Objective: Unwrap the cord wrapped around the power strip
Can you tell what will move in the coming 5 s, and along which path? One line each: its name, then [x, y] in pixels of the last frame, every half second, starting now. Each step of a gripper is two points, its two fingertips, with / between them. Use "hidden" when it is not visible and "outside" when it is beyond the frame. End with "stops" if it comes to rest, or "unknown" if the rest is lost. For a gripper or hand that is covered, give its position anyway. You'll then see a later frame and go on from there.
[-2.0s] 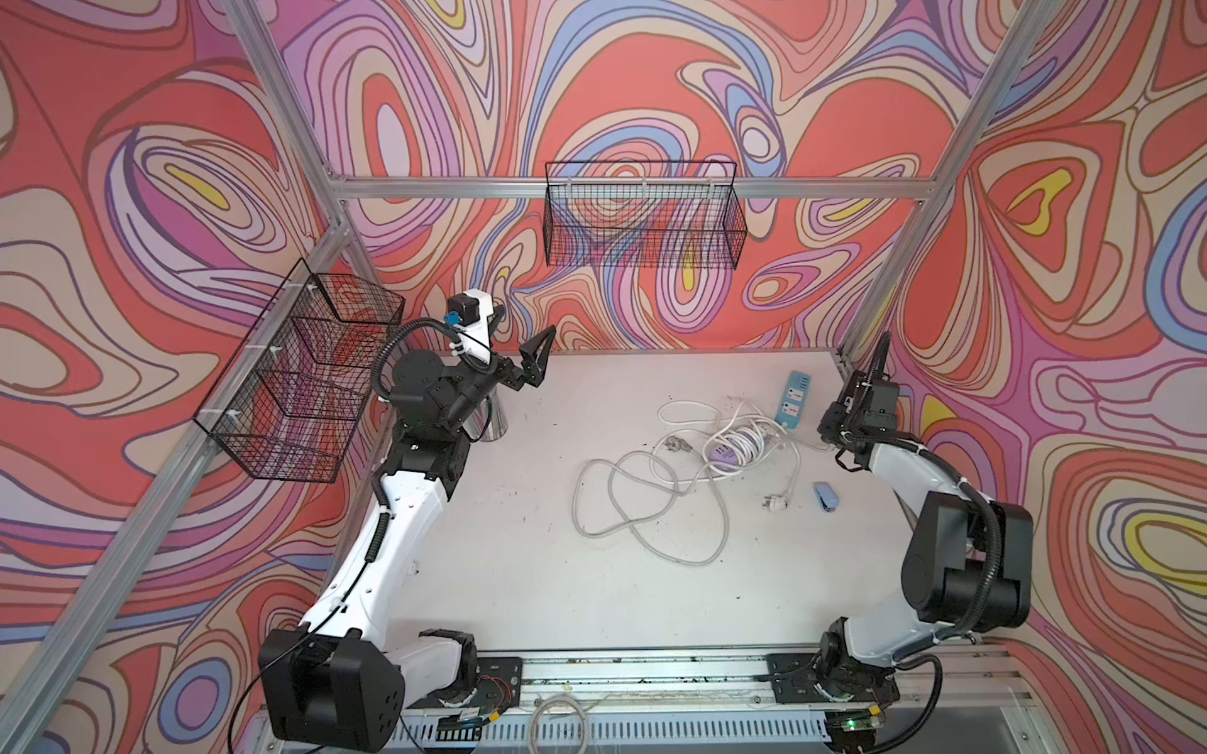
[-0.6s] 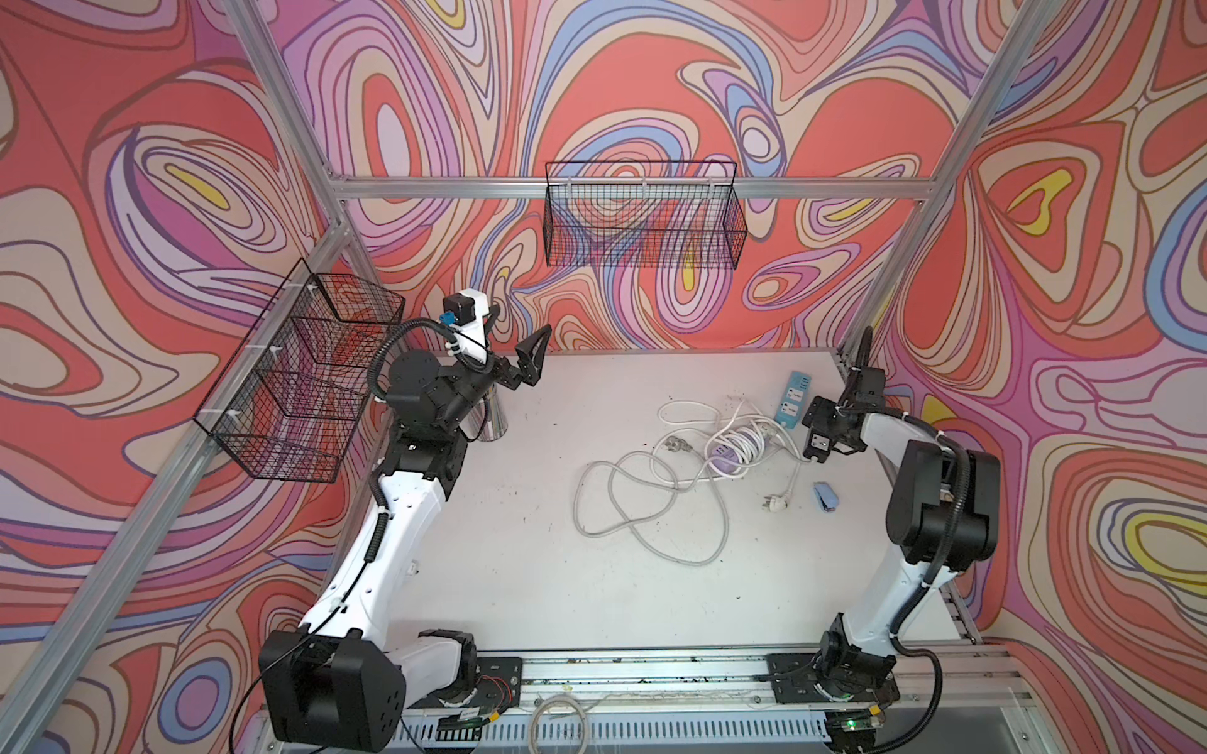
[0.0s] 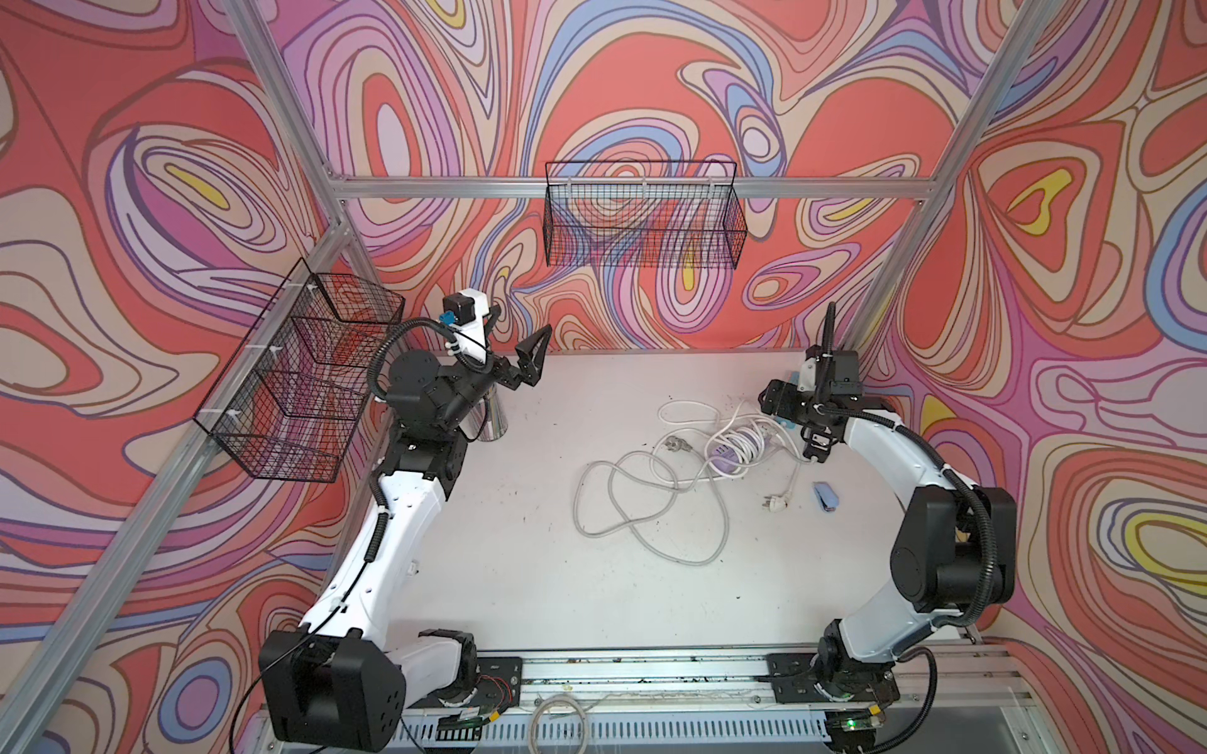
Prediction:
robot's left gripper: [500, 308]/[549, 328] [504, 310]/[551, 329] [505, 310]/[552, 329] [505, 310]/[552, 329] [505, 310]/[552, 329] [548, 326]/[591, 351] [545, 326]/[590, 352] [541, 323]/[587, 350] [544, 324]/[589, 352] [548, 319]/[593, 343] [586, 355]/[626, 379]
robot's right gripper: [761, 397]/[796, 409] [727, 423]/[761, 431] [657, 445]/[687, 448] [685, 492]/[721, 502] [722, 444]/[760, 461] [742, 433]/[767, 455] [697, 450]/[720, 469] [646, 396]/[669, 412] [631, 394]/[660, 407] [667, 391]/[700, 398] [744, 415]/[778, 432]

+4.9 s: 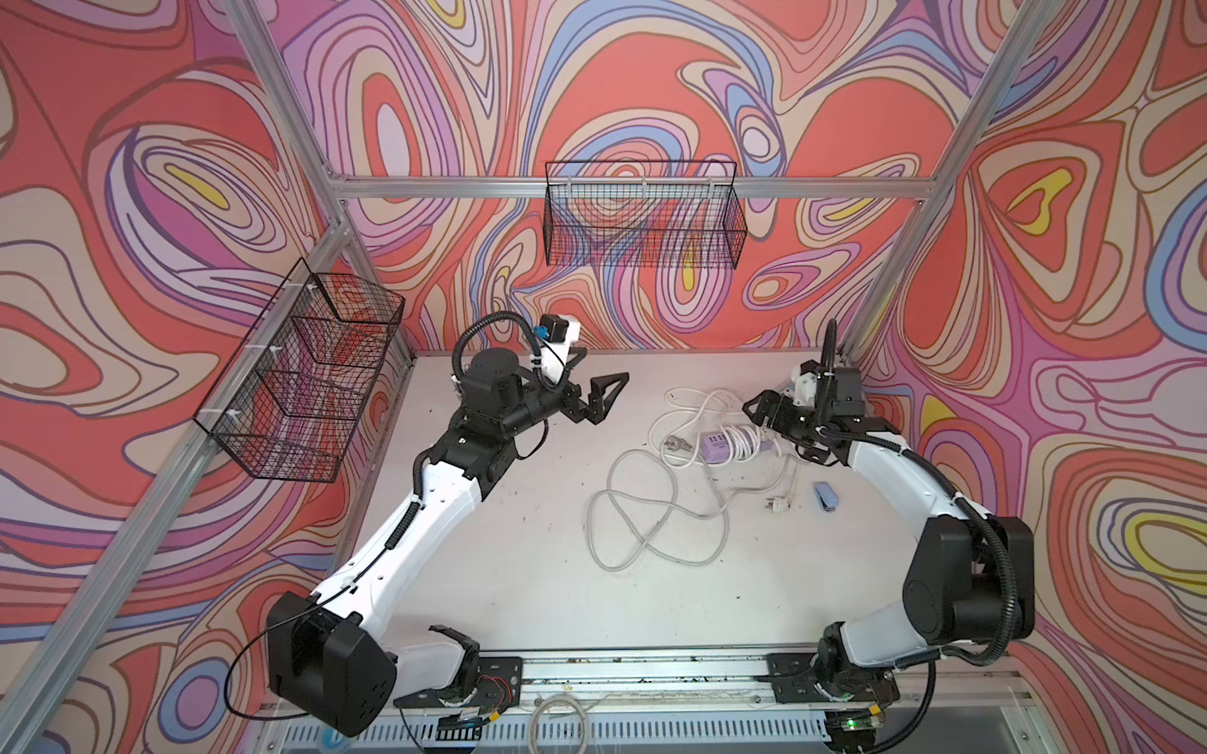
robot's left gripper: [586, 351]/[626, 375] [583, 358]/[624, 385] [584, 361]/[624, 388] [584, 361]/[624, 388] [584, 363]/[624, 390] [630, 385]/[668, 410] [689, 415]/[731, 429] [694, 408]/[738, 420] [686, 409]/[730, 422] stops
robot's right gripper: [743, 407]/[776, 423] [745, 424]/[781, 440] [753, 428]/[790, 442] [765, 442]/[783, 449] [763, 446]/[781, 453] [764, 435]/[790, 444] [768, 412]/[809, 425] [752, 429]/[788, 444] [744, 430]/[779, 444] [744, 430]/[774, 442] [748, 429]/[769, 437]

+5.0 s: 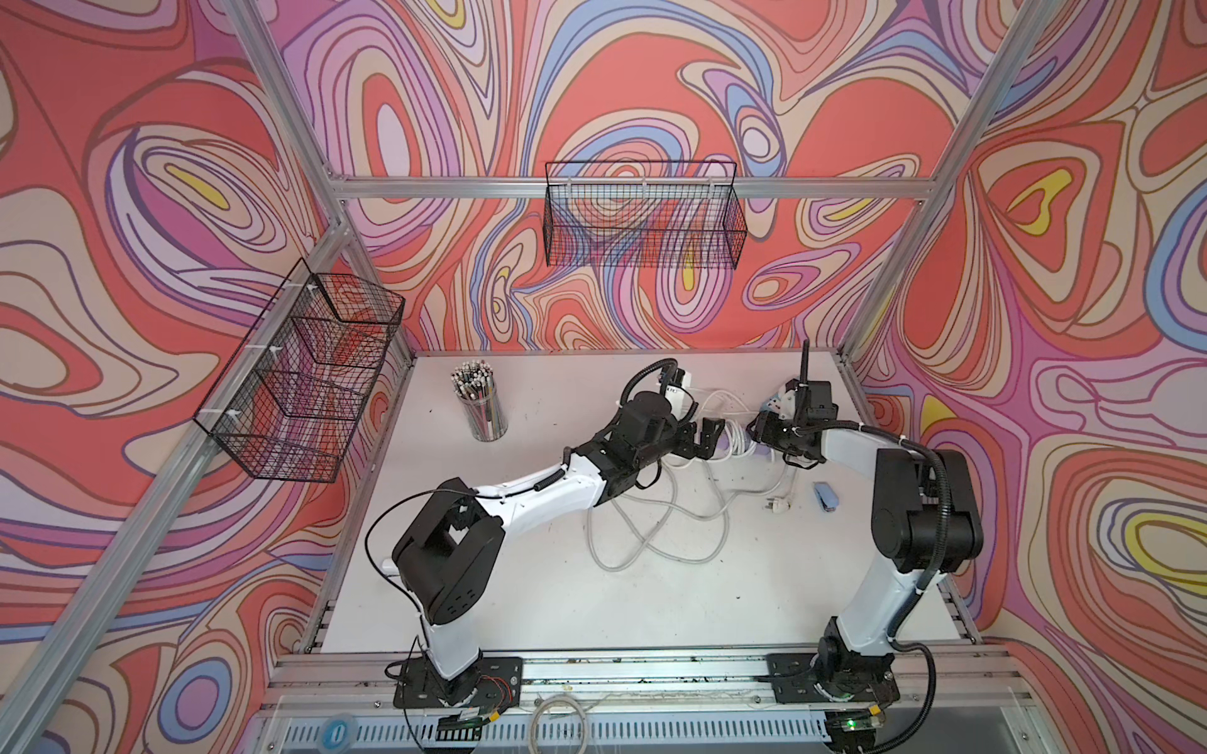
thin white cord: [713, 434] [713, 434] [713, 434] [713, 434] [713, 434] [713, 434] [712, 433] [709, 430] [706, 417] [695, 411] [694, 411]
robot's left gripper: [679, 409]/[723, 422] [670, 406]/[714, 417] [650, 394]/[694, 403] [640, 404]/[684, 414] [611, 399]/[656, 407] [603, 403]/[647, 410] [599, 405]/[644, 412] [596, 409]/[641, 416] [592, 407]/[636, 413] [586, 406]/[631, 412] [611, 395]/[653, 404]
robot's right gripper: [748, 429]/[769, 437] [750, 426]/[770, 434] [756, 391]/[780, 399] [745, 426]/[782, 438] [707, 439]/[738, 448] [699, 461]/[728, 471] [696, 461]/[725, 471] [708, 446]/[708, 446] [688, 399]/[688, 399] [640, 396]/[645, 397] [675, 384]/[708, 389]

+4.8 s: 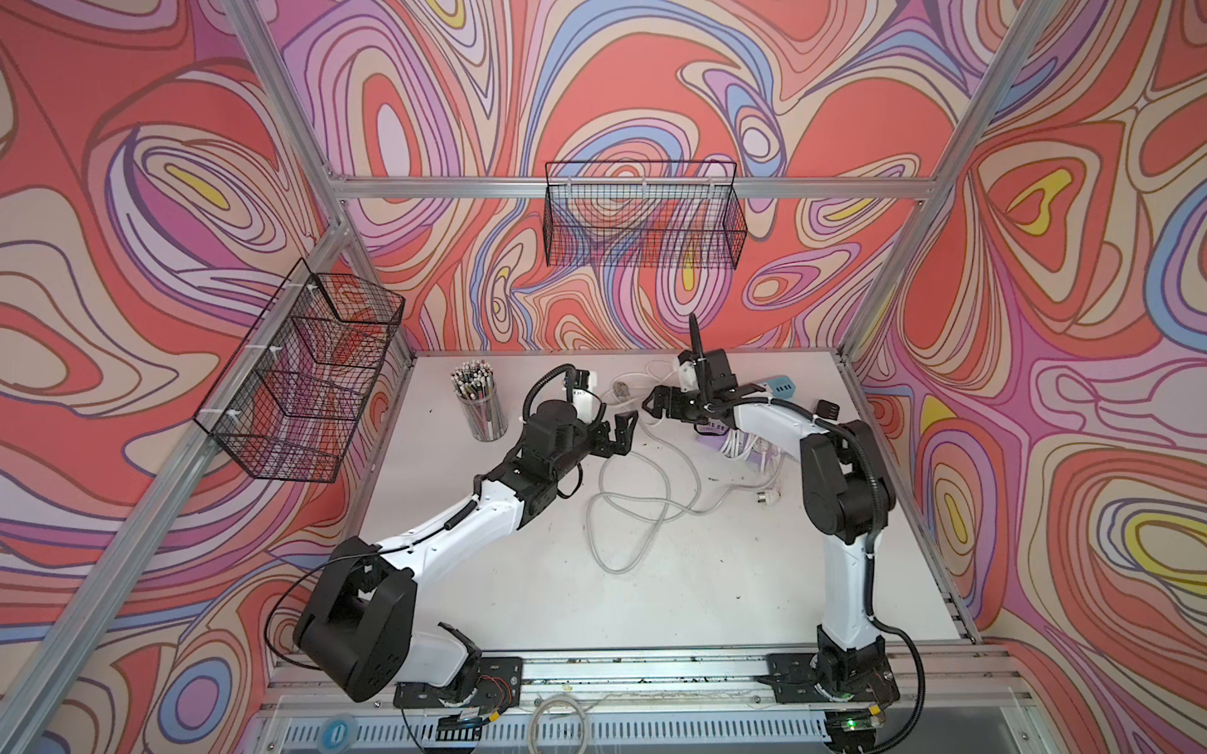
purple power strip with wrapped white cord: [732, 443] [732, 443] [733, 443] [736, 443] [736, 443] [737, 443] [736, 441] [734, 435] [709, 380] [685, 345] [649, 336]
robot's left gripper: [592, 406]/[636, 413] [645, 393]/[682, 400] [681, 420]/[713, 421] [693, 424]/[725, 423] [700, 433]/[726, 427] [710, 430]/[727, 423] [710, 439]/[724, 434] [716, 432]/[723, 429] [678, 385]/[685, 383] [661, 340]/[670, 342] [610, 323]/[621, 329]
robot's right gripper: [644, 404]/[676, 410] [713, 376]/[751, 379] [751, 385]/[794, 389] [756, 389]/[800, 393] [758, 391]/[802, 395] [760, 394]/[804, 398] [760, 394]/[804, 398] [758, 394]/[802, 398] [751, 387]/[792, 388] [737, 380]/[775, 377] [676, 362]/[713, 353]

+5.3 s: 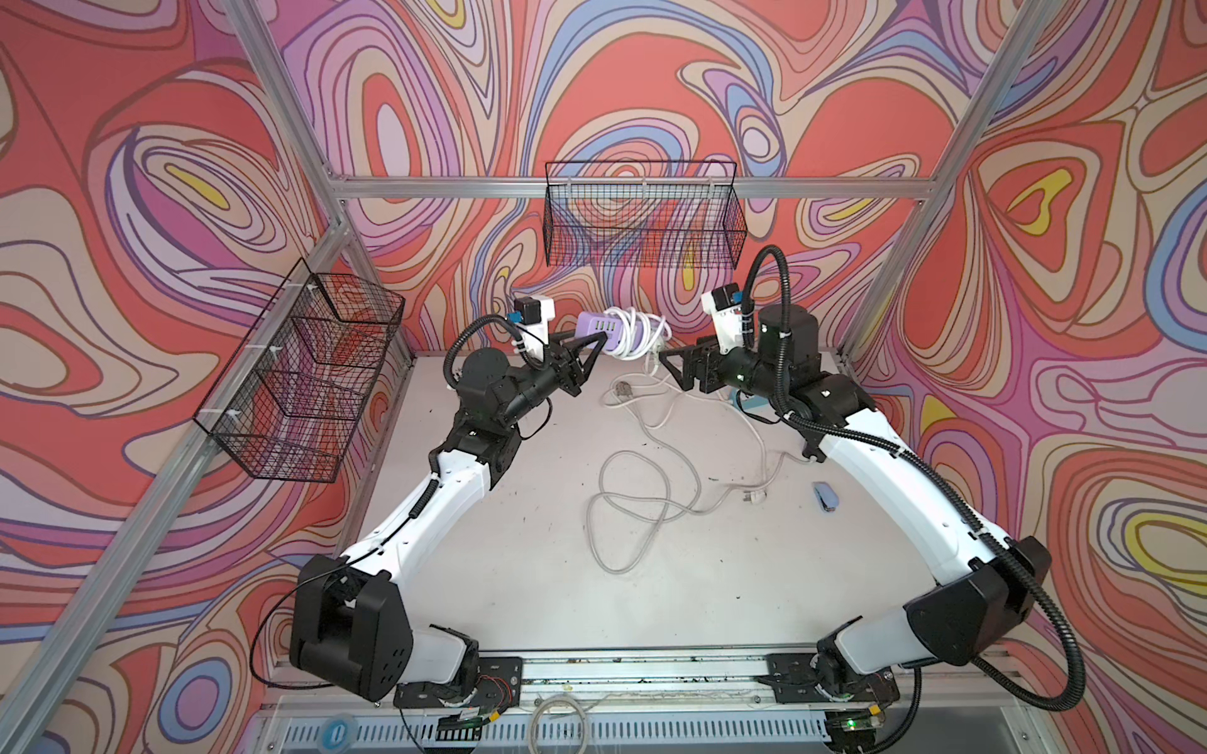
purple power strip with wrapped white cord: [621, 332] [615, 324] [612, 320] [611, 317] [622, 319] [609, 309] [608, 310] [616, 313] [617, 313] [611, 309] [604, 306]
robot's right gripper: [660, 356]/[696, 343] [645, 361]/[673, 350] [645, 353]/[662, 346] [648, 349]/[650, 348] [670, 347]/[671, 346] [648, 338]/[649, 338] [637, 339]/[648, 335] [646, 331]/[658, 326] [652, 326]/[655, 325] [661, 331]/[665, 329] [637, 324]/[642, 322]

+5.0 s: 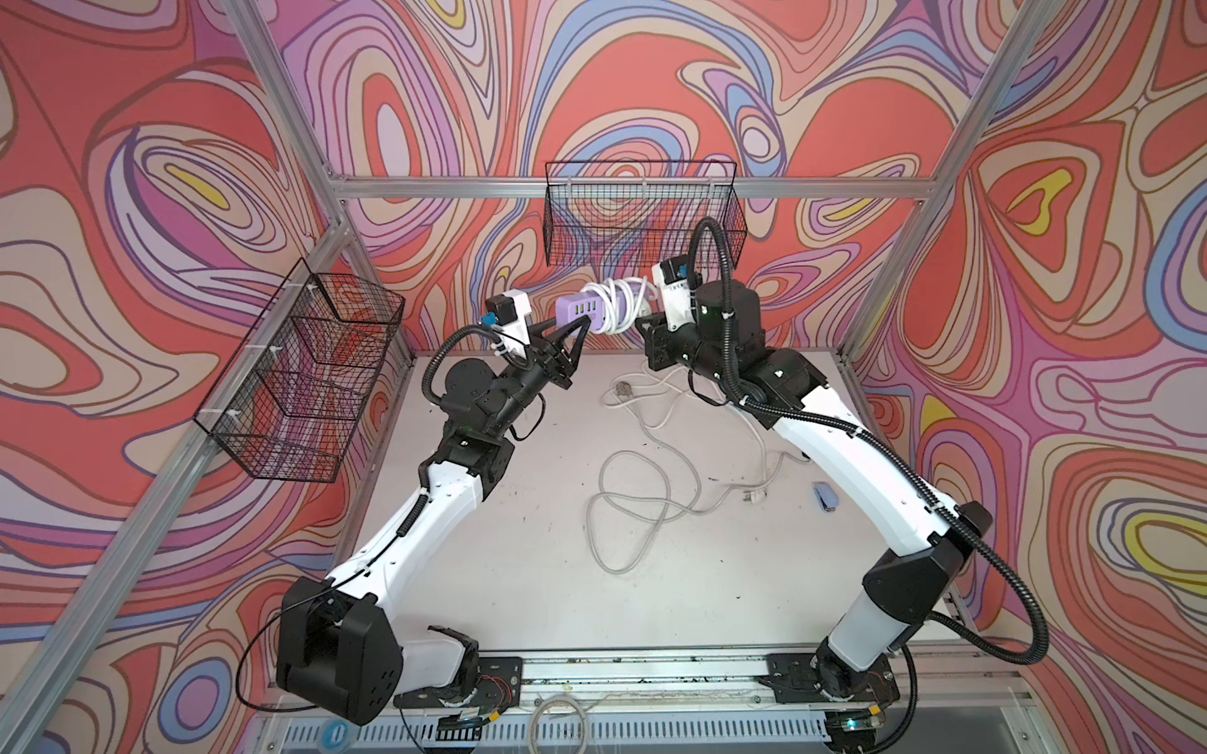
purple power strip with wrapped white cord: [603, 305] [626, 320] [606, 312] [605, 318] [584, 315] [607, 297] [639, 260] [665, 267] [670, 267] [662, 285] [643, 319]
robot's left gripper: [575, 315]/[588, 319] [593, 326]/[605, 332] [575, 318]/[588, 323] [564, 321]/[578, 324] [555, 321]/[568, 324] [576, 303]/[586, 306] [602, 266]/[612, 270] [627, 275]/[636, 280] [628, 269]/[635, 273] [619, 289]/[627, 293] [604, 339]/[612, 341]
robot's right gripper: [636, 323]/[641, 321] [667, 332]/[671, 331] [638, 329]/[644, 327] [704, 313]/[709, 312] [684, 339]/[720, 331] [675, 360]/[706, 343] [643, 390]/[668, 352] [623, 376]/[651, 335] [620, 343]/[636, 323] [655, 321]/[655, 321] [718, 236]/[719, 235]

